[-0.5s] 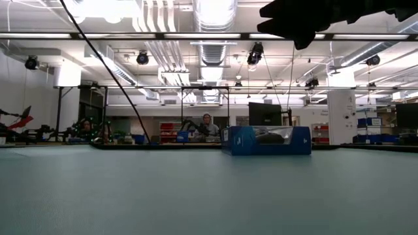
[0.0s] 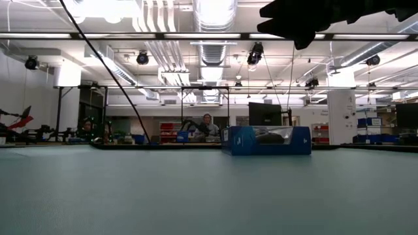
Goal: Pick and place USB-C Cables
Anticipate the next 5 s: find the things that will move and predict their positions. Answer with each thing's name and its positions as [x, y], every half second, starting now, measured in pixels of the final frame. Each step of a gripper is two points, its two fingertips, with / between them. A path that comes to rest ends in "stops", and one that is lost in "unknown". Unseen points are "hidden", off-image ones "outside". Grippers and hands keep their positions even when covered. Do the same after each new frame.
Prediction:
robot's left gripper: outside outside outside outside outside [131, 33]/[131, 33] [121, 44]/[120, 44] [108, 55]/[108, 55] [101, 55]/[100, 55] [103, 59]/[102, 59] [103, 55]/[103, 54]
robot's right gripper: [259, 13]/[257, 27] [259, 14]/[257, 28] [261, 19]/[258, 32] [261, 20]/[258, 31] [256, 20]/[254, 26] [255, 11]/[254, 12] [265, 29]/[265, 29] [292, 28]/[292, 28] [315, 34]/[315, 34] [331, 29]/[331, 29] [334, 40]/[334, 40]

